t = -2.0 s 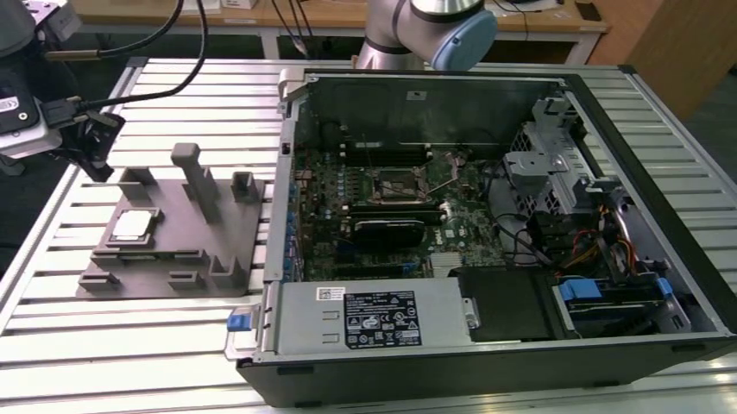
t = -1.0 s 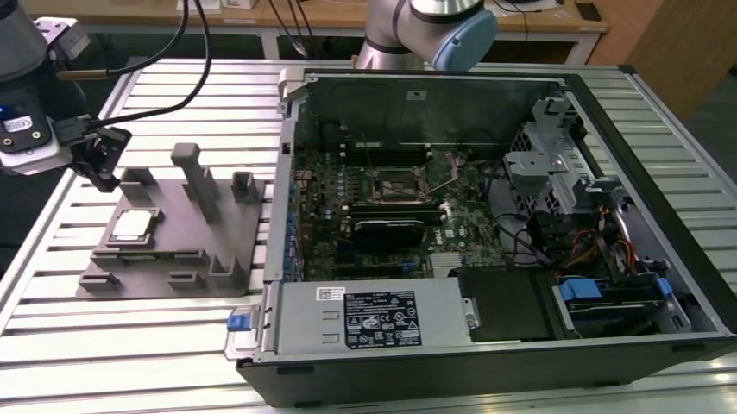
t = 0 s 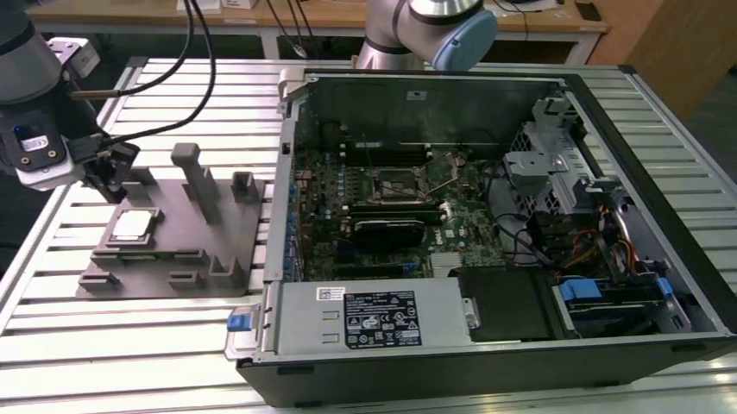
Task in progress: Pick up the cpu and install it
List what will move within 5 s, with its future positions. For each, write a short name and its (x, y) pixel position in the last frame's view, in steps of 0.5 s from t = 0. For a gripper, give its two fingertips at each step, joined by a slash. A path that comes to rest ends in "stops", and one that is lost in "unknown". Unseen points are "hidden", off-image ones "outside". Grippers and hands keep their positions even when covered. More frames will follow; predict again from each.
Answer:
gripper: (124, 203)/(124, 203) (127, 207)/(127, 207) (130, 211)/(130, 211) (132, 215)/(132, 215) (135, 218)/(134, 218) (137, 222)/(137, 222) (138, 223)/(137, 223) (138, 223)/(138, 223) (146, 224)/(130, 223) (150, 224)/(125, 222) (154, 223)/(120, 221)

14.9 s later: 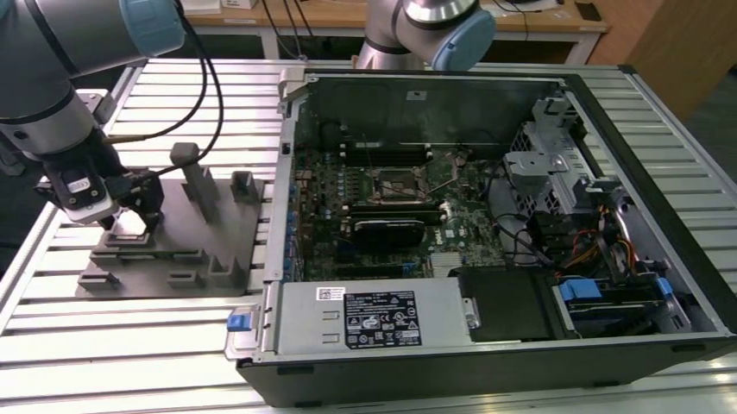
silver square CPU: (131, 225) (131, 225) (131, 225) (131, 225) (131, 225) (131, 225) (131, 225) (130, 224) (128, 222) (125, 218) (121, 213)

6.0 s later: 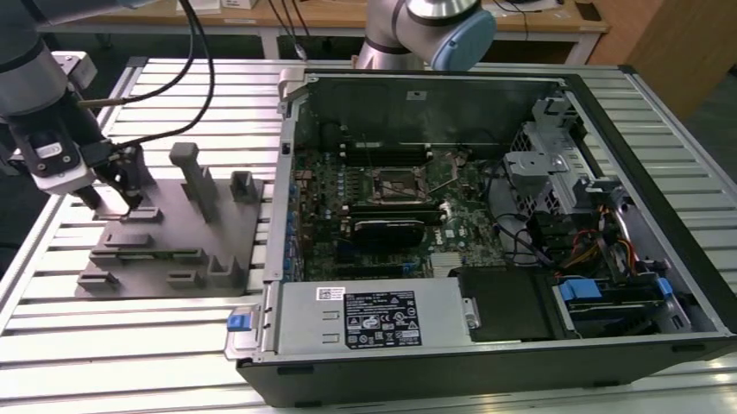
silver square CPU: (114, 205) (108, 198) (102, 192) (97, 185) (91, 177) (85, 169) (79, 161) (74, 153) (67, 145) (60, 136) (54, 128)
gripper: (141, 211)/(108, 211) (137, 205)/(103, 206) (133, 199)/(99, 200) (129, 194)/(94, 194) (124, 187)/(88, 187) (119, 179)/(82, 180) (113, 171)/(76, 172) (108, 164)/(70, 164) (104, 157)/(64, 157) (99, 149)/(58, 149) (93, 141)/(52, 141)

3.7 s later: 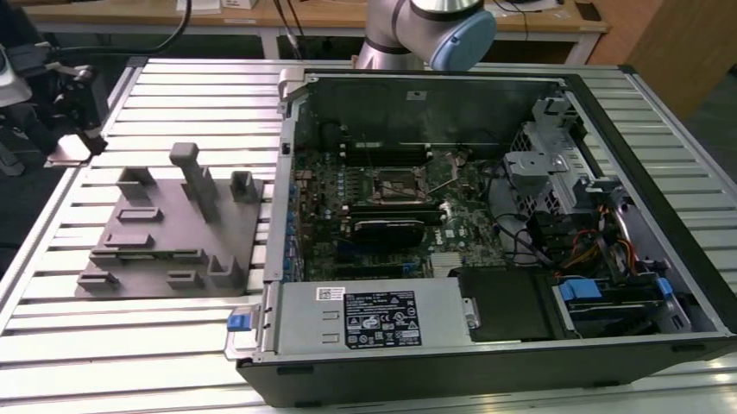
silver square CPU: (71, 149) (65, 141) (58, 133) (51, 125) (44, 116) (37, 107) (31, 98) (30, 96) (31, 95) (38, 95) (46, 95)
gripper: (107, 161)/(68, 161) (102, 154)/(62, 154) (96, 146)/(56, 146) (91, 138)/(49, 138) (86, 129)/(43, 130) (80, 121)/(37, 122) (74, 112)/(30, 113) (73, 109)/(28, 110) (73, 109)/(28, 109) (79, 109)/(34, 109) (87, 109)/(42, 109)

